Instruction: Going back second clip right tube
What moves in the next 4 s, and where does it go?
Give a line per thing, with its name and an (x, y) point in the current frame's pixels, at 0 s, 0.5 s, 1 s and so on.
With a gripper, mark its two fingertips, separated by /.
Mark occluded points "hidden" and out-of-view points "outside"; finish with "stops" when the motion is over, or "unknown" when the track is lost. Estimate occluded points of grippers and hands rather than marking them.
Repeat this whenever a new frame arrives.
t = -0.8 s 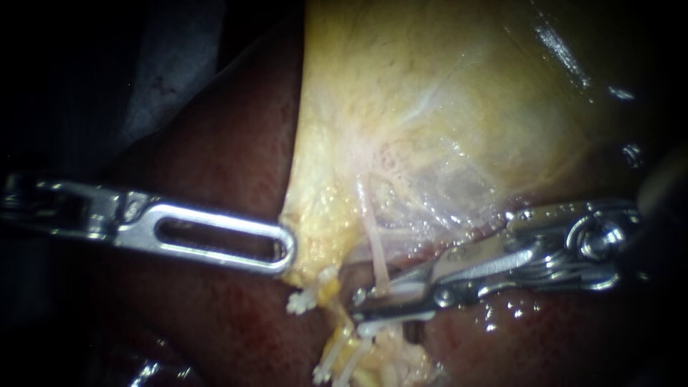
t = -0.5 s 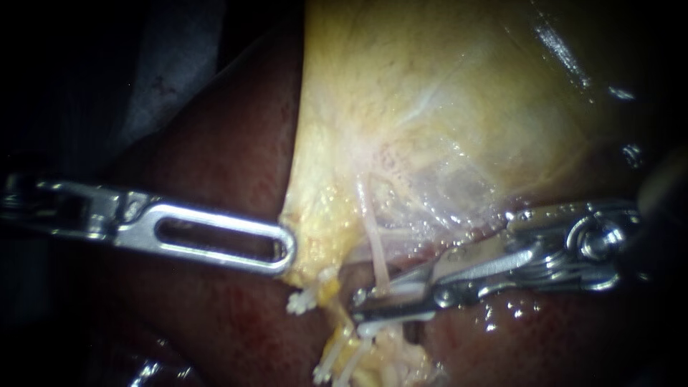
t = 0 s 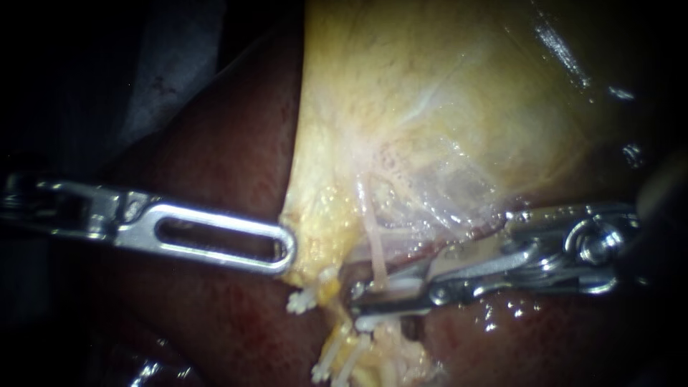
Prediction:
white surgical clip: (389, 290) (388, 285) (387, 292) (388, 297) (389, 297) (388, 298) (391, 298) (400, 298) (410, 300)
white surgical clip: (393, 316) (391, 318) hidden hidden hidden (392, 317) (396, 316) (402, 318) (409, 319)
yellow gallbladder with tubes: (446, 134) (446, 134) (446, 134) (446, 134) (446, 134) (446, 134) (450, 135) (460, 137) (471, 138)
left gripper: (295, 249)/(292, 253) (295, 249)/(292, 253) (295, 250)/(292, 253) (295, 250)/(292, 254) (295, 250)/(292, 254) (295, 252)/(293, 255) (306, 254)/(304, 257) (333, 256)/(331, 259) (364, 258)/(361, 261)
right gripper: (354, 289)/(350, 312) (354, 292)/(350, 318) (352, 282)/(346, 323) (359, 275)/(350, 326) (391, 265)/(379, 319) (436, 217)/(427, 282) (462, 176)/(457, 252) stops

